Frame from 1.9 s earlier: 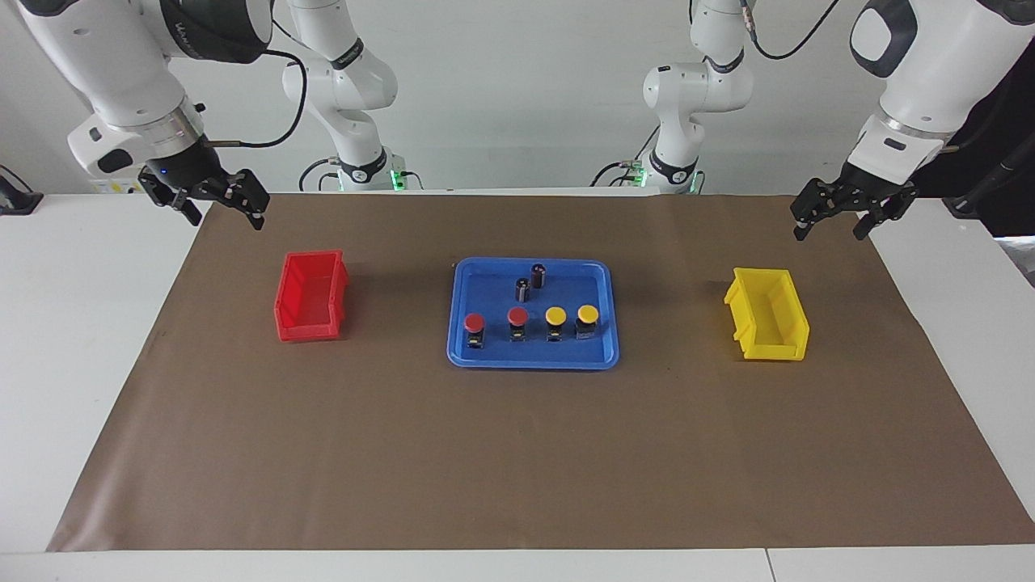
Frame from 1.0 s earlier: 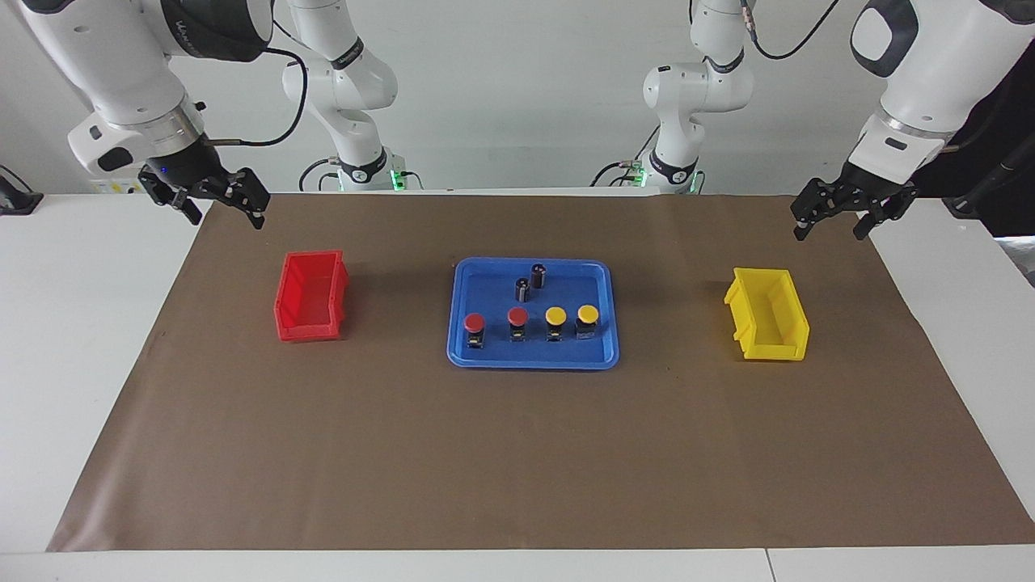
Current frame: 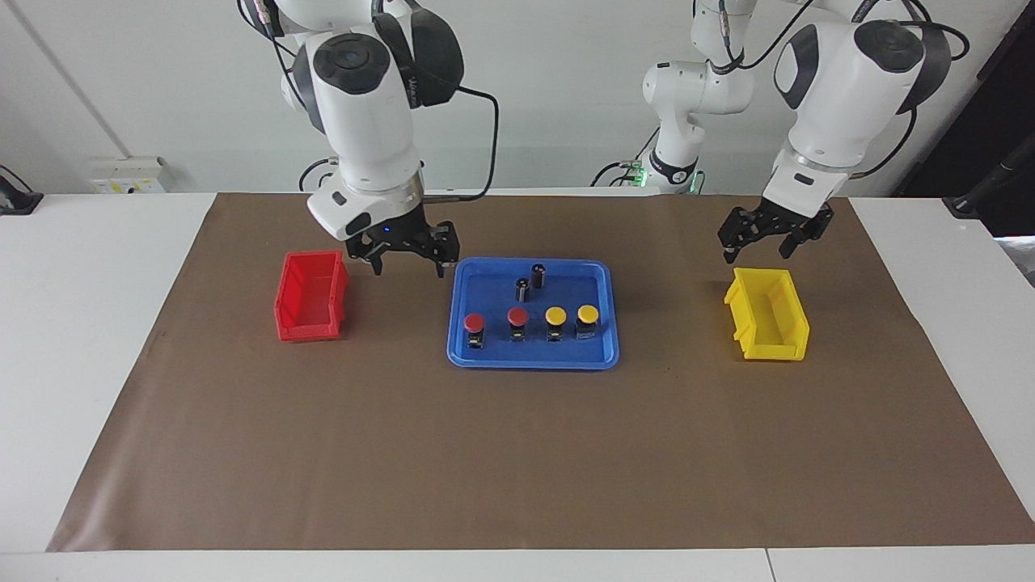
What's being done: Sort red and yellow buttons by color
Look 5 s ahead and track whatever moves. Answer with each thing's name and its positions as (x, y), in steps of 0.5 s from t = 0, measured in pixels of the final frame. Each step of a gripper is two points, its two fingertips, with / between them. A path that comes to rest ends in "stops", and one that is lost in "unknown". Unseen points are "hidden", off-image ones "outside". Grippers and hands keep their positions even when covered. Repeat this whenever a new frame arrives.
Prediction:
red push button: (474, 330) (474, 330) (474, 330) (474, 330) (474, 330) (474, 330) (448, 333) (340, 301) (314, 290) (311, 284) (313, 280)
yellow push button: (587, 320) (587, 320) (587, 320) (587, 320) (587, 320) (587, 320) (587, 320) (587, 320) (587, 320) (597, 317) (666, 286)
robot's left gripper: (732, 260)/(783, 255) (694, 269)/(744, 263) (642, 281)/(688, 273) (610, 295)/(654, 288) (583, 305)/(626, 298) (573, 315)/(615, 308) (575, 317)/(609, 311) (571, 321)/(598, 315) (576, 324)/(598, 319) (580, 323)/(598, 318) (645, 286)/(665, 280)
robot's right gripper: (380, 271)/(437, 274) (435, 324)/(484, 326) (460, 330)/(505, 330) (460, 334)/(498, 332) (460, 334)/(489, 332) (465, 330)/(483, 329) (442, 334)/(461, 332) (326, 299)/(347, 297) (301, 284)/(320, 282) stops

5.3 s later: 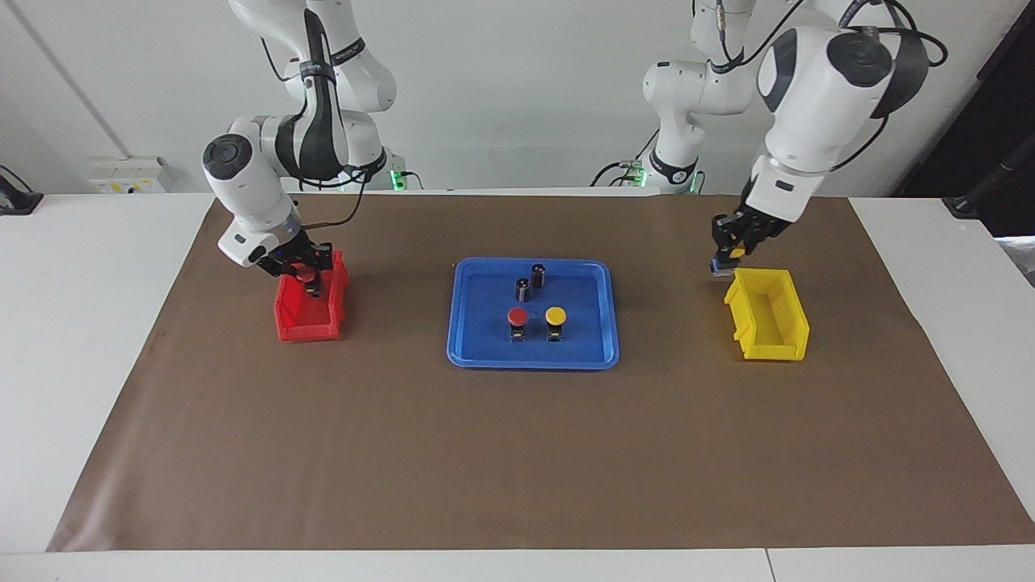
yellow push button: (728, 259) (755, 278) (780, 296) (770, 295) stops
robot's left gripper: (723, 257)/(744, 252) (796, 269)/(817, 266) (780, 292)/(800, 291) (769, 296)/(788, 295) (760, 299)/(779, 298) (759, 298)/(778, 297) (759, 298)/(780, 298) (764, 290)/(789, 289) (722, 285)/(760, 280) (687, 283)/(731, 276) (681, 286)/(725, 278)
robot's right gripper: (302, 281)/(319, 279) (302, 279)/(319, 277) (303, 277)/(320, 275) (301, 276)/(322, 273) (300, 275)/(324, 273) (289, 269)/(317, 265) (378, 270)/(411, 266) (489, 299)/(525, 295) (507, 311)/(538, 306) (499, 318)/(534, 312) (502, 324)/(531, 319)

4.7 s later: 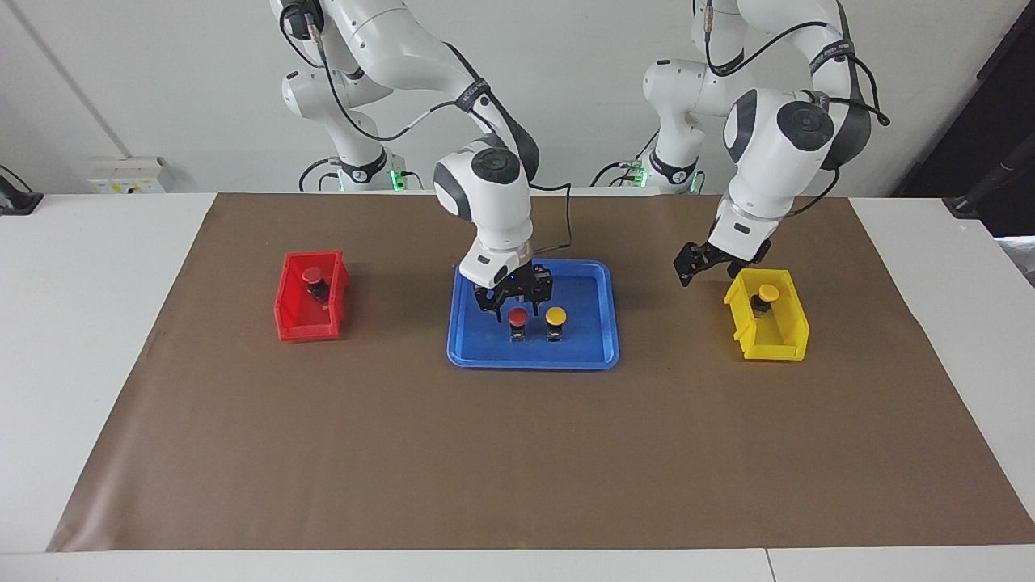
red push button: (517, 323) (517, 323) (481, 323) (387, 315) (297, 309) (298, 302) (307, 302) stops
yellow push button: (555, 323) (555, 323) (555, 323) (555, 323) (555, 323) (555, 323) (555, 323) (565, 320) (647, 324) (767, 322) (796, 320)
robot's left gripper: (686, 283)/(730, 275) (661, 294)/(704, 285) (605, 318)/(646, 305) (559, 325)/(599, 311) (543, 327)/(582, 313) (543, 326)/(575, 315) (548, 326)/(566, 319) (556, 322)/(573, 315) (669, 322)/(687, 313) (770, 320)/(790, 314) (796, 318)/(816, 312)
robot's right gripper: (500, 320)/(533, 315) (507, 325)/(529, 321) (489, 330)/(509, 327) (376, 312)/(399, 311) (273, 310)/(296, 307) (288, 301)/(310, 297) (296, 303)/(317, 299) (301, 305)/(320, 302) (298, 305)/(326, 300) (287, 305)/(323, 297) (267, 289)/(308, 281)

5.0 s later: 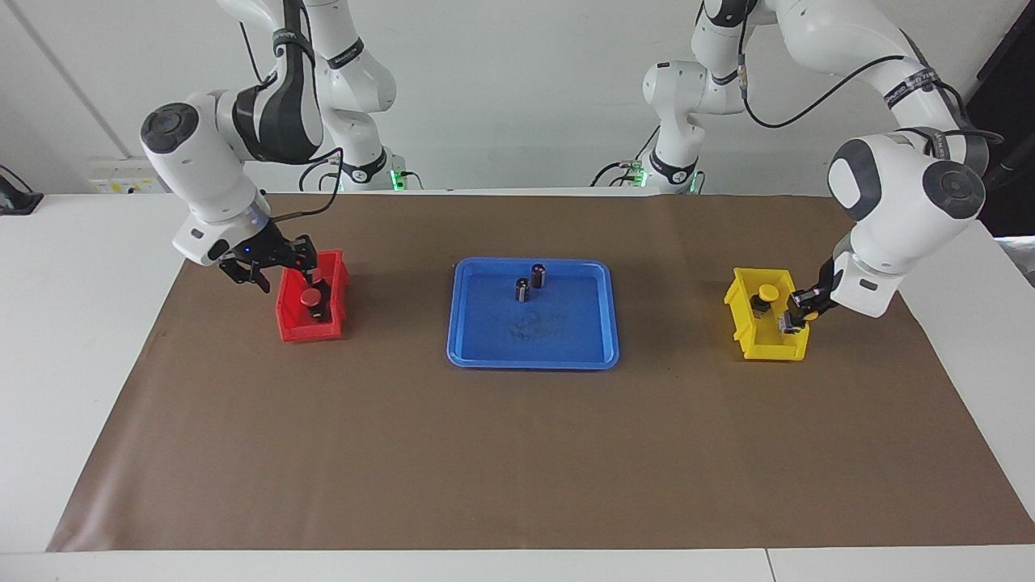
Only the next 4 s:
yellow push button: (796, 320) (784, 320) (776, 323) stops
robot's left gripper: (796, 318)/(816, 312) (782, 318)/(800, 312) (775, 321)/(792, 315) (771, 328)/(788, 322) (771, 327)/(795, 319) (775, 320)/(816, 307) (797, 294)/(843, 285) (817, 245)/(865, 239) (813, 226)/(864, 221)
robot's right gripper: (267, 289)/(308, 281) (226, 233)/(283, 227) (176, 225)/(237, 223) (155, 217)/(215, 218) (156, 217)/(216, 218) (159, 218)/(219, 218) (168, 219)/(228, 218) (190, 217)/(251, 216) (190, 217)/(251, 216)

